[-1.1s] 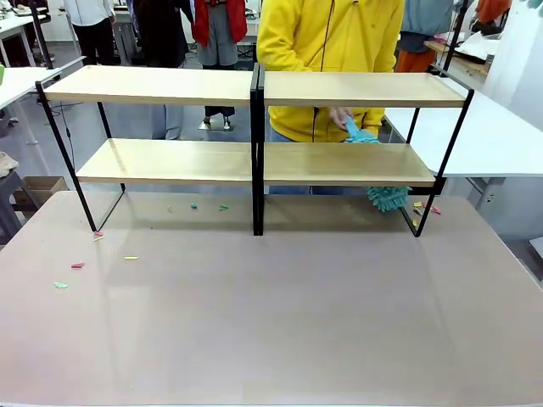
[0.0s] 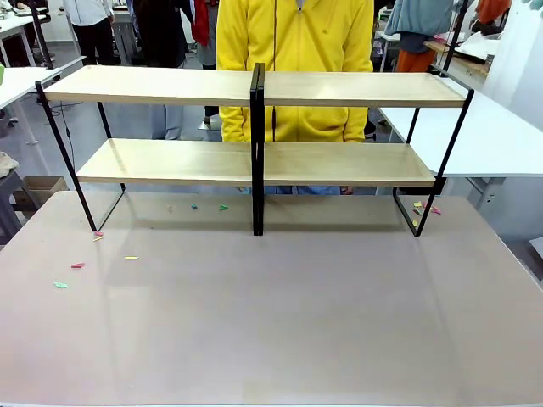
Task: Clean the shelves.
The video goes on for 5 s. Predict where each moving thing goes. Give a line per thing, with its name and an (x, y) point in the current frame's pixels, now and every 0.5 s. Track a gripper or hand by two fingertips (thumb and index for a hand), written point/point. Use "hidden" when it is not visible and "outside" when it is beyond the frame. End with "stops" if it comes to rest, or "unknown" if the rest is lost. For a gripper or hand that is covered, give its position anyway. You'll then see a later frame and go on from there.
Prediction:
turquoise chenille duster: hidden (484, 106) (422, 291) (421, 295) (420, 301) (414, 315) stops
turquoise chenille duster: hidden hidden (222, 121) (240, 163) (220, 173) (159, 176) (133, 178) (127, 175) (165, 170) (221, 166) hidden
left gripper: (3, 75)/(0, 110) (42, 128)/(19, 166) (125, 217)/(113, 251) (125, 223)/(113, 255) stops
right gripper: outside outside (527, 315)/(531, 309) (513, 313)/(518, 307) (509, 306)/(514, 301) (531, 214)/(541, 236) outside outside outside outside outside
hand on the left: (247, 189)/(243, 194) (238, 170)/(233, 176) (210, 77)/(204, 84) (234, 120)/(228, 126) (223, 133)/(216, 137) (182, 135)/(174, 138) (169, 140)/(160, 142) (171, 143)/(161, 145) (197, 143)/(188, 145) (231, 157)/(223, 160) (238, 192)/(232, 196)
hand on the right: (343, 191)/(348, 196) (340, 191)/(345, 196) outside (339, 154)/(344, 163) (335, 153)/(339, 162) (334, 153)/(339, 162) (333, 152)/(337, 161) (330, 150)/(334, 160) (328, 150)/(332, 159) (331, 163)/(335, 171) (340, 192)/(344, 197)

